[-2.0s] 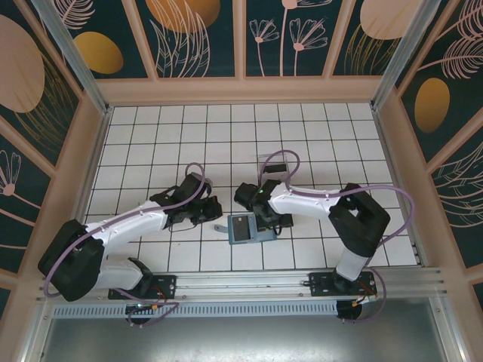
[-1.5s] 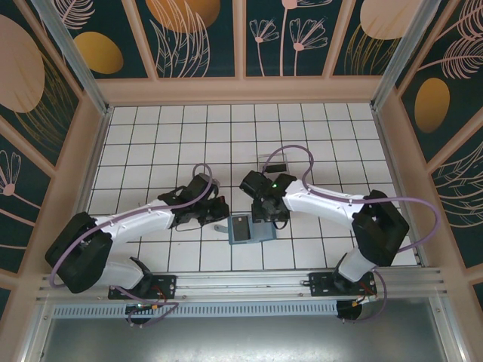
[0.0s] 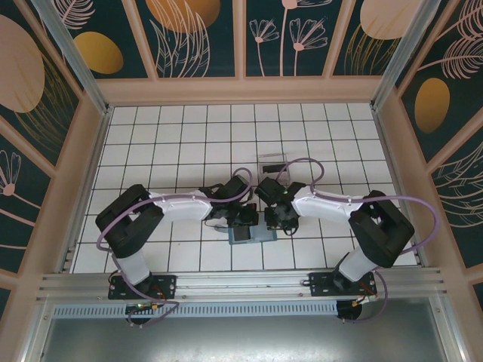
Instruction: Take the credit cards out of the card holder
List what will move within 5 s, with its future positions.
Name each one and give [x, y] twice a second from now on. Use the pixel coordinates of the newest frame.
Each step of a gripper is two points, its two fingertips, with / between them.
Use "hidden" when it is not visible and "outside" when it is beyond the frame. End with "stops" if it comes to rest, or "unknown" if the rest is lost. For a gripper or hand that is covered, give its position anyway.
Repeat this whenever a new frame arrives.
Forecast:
robot's left gripper: [250, 219]/[251, 219] [253, 221]/[253, 221] [254, 221]/[255, 221] [252, 214]/[253, 214] [235, 216]/[235, 216] [227, 224]/[227, 224] stops
robot's right gripper: [273, 226]/[280, 226] [273, 227]/[279, 226] [269, 221]/[276, 221] [264, 216]/[269, 216] [254, 215]/[257, 216] [247, 221]/[250, 222] [246, 225]/[249, 225] stops

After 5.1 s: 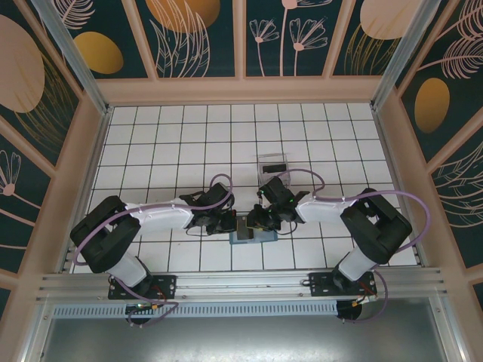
black credit card: [244, 228] [248, 227] [251, 226] [256, 223] [265, 216] [268, 207] [271, 197] [282, 195] [292, 193] [288, 180] [282, 167]
robot's left gripper: [227, 224]/[227, 224] [227, 224]/[227, 224] [227, 224]/[227, 223] [227, 223]/[227, 223] [225, 222]/[225, 222] [221, 221]/[221, 221] [223, 218]/[224, 218] [225, 216]/[225, 216] stops
robot's right gripper: [247, 226]/[252, 227] [251, 226]/[253, 226] [254, 224]/[254, 225] [262, 221]/[262, 221] [269, 214]/[269, 214] [272, 208]/[272, 208] [274, 195]/[274, 195] [287, 194]/[287, 194] [289, 187]/[289, 187] [283, 172]/[283, 172] [275, 164]/[275, 164]

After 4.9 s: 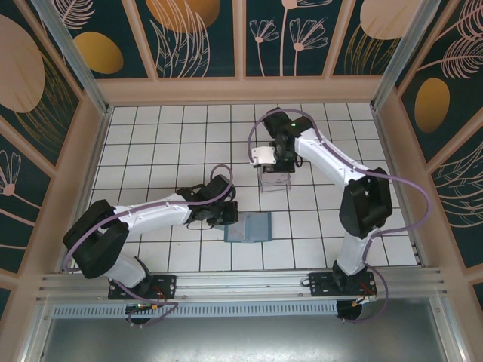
robot's left gripper: [227, 213]/[227, 213] [227, 213]/[227, 213] [226, 213]/[227, 213] [225, 213]/[226, 213] [226, 212]/[226, 212] [224, 210]/[225, 210] [223, 209]/[224, 209] [224, 207]/[224, 207] [220, 204]/[220, 204] [206, 205]/[206, 205] [190, 207]/[190, 207]
robot's right gripper: [277, 166]/[277, 165] [276, 162]/[276, 162] [274, 166]/[274, 166] [273, 169]/[273, 168] [274, 162]/[273, 158] [269, 155]/[269, 150] [261, 154]/[264, 152] [257, 155]/[263, 152] [256, 181]/[266, 182] [240, 210]/[247, 212] [220, 218]/[227, 219]

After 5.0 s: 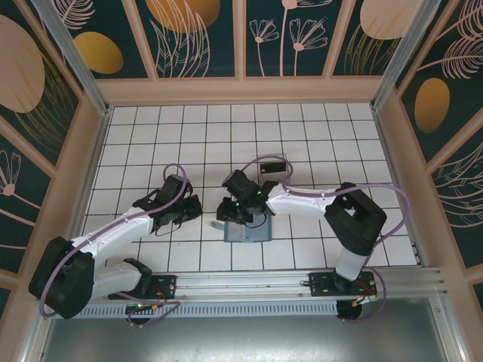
blue card holder: [248, 227] [248, 227] [248, 227] [248, 227] [249, 227] [253, 227] [258, 227] stops
pale pink credit card: [237, 227] [237, 227] [237, 227] [237, 227] [238, 227] [241, 227] [247, 227] stops
robot's left gripper: [190, 207]/[190, 207] [190, 208]/[190, 208] [190, 209]/[191, 209] [191, 210]/[191, 210] [192, 211]/[192, 211] [193, 210]/[194, 210] [194, 208]/[195, 208] [194, 207]/[195, 207] [199, 203]/[199, 203] [213, 205]/[214, 204] [217, 205]/[217, 205]
robot's right gripper: [220, 218]/[227, 219] [220, 224]/[227, 225] [221, 226]/[228, 227] [224, 226]/[232, 227] [230, 226]/[240, 226] [234, 227]/[246, 226] [243, 226]/[256, 224] [250, 226]/[264, 222] [258, 221]/[274, 219] [273, 225]/[289, 223] [276, 229]/[292, 227]

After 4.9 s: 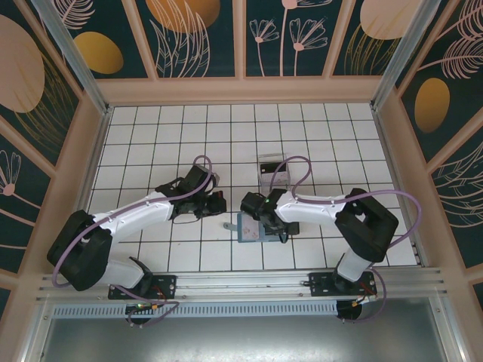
robot's left gripper: [217, 205]/[217, 205] [219, 204]/[219, 204] [218, 205]/[218, 205] [226, 208]/[226, 208] [236, 218]/[236, 218] [236, 221]/[236, 221] stops
robot's right gripper: [276, 229]/[292, 227] [268, 221]/[284, 220] [256, 215]/[266, 214] [253, 219]/[257, 220] [251, 220]/[254, 220] [252, 222]/[256, 223] [251, 223]/[257, 225] [252, 223]/[259, 225] [255, 223]/[261, 225] stops

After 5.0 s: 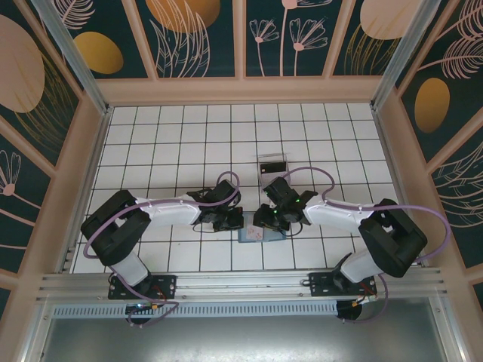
blue card holder: [262, 227] [262, 227] [262, 227] [262, 227] [262, 227] [260, 227] [251, 226] [240, 225] stops
pale pink credit card: [254, 227] [254, 227] [252, 227] [252, 226] [259, 226] [266, 222] [274, 205] [281, 186] [285, 184] [285, 180] [283, 178]
robot's left gripper: [233, 221]/[234, 221] [233, 221]/[234, 221] [233, 221]/[234, 221] [233, 221]/[233, 221] [233, 221]/[233, 221] [231, 221]/[232, 221] [222, 221]/[222, 221] [208, 220]/[209, 220] [208, 213]/[211, 213] [208, 208]/[211, 208] [207, 208]/[211, 207]
robot's right gripper: [256, 224]/[264, 225] [258, 226]/[263, 227] [258, 227]/[260, 227] [259, 225]/[259, 225] [264, 224]/[265, 224] [270, 220]/[271, 220] [279, 202]/[279, 202] [283, 177]/[283, 177] [283, 165]/[283, 165] [280, 175]/[280, 175] [277, 173]/[277, 173]

